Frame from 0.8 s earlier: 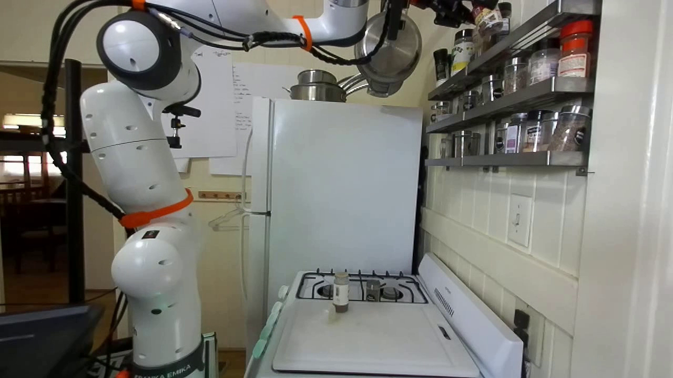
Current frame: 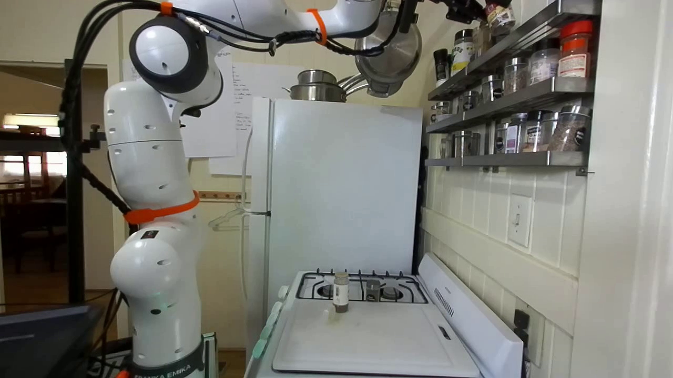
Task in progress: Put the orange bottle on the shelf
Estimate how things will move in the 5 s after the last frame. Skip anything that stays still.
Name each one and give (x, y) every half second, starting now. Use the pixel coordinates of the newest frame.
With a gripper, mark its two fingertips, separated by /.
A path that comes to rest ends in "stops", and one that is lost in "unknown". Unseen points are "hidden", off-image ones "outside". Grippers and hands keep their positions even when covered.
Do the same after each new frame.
spice bottle with orange cap: (500, 13) (505, 8) (511, 7) (512, 7) (513, 6) (518, 5) (523, 5) (520, 10) (515, 14) stops
gripper: (511, 2)/(499, 19) outside/(505, 11) outside/(512, 15) outside/(518, 14) outside/(514, 16) outside/(520, 11) outside/(525, 13) (538, 13)/(525, 27) (533, 15)/(519, 31) (531, 16)/(508, 41) (527, 6)/(505, 33)

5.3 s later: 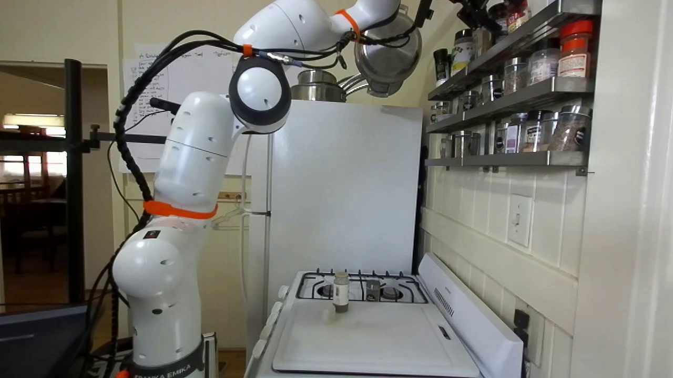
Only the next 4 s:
gripper: (523, 2)/(502, 30) outside/(495, 27) (511, 2)/(491, 32) (500, 7)/(481, 36) (497, 14)/(478, 41) (486, 29)/(467, 55) (474, 42)/(456, 67) (464, 53)/(447, 77) (458, 70)/(441, 90)

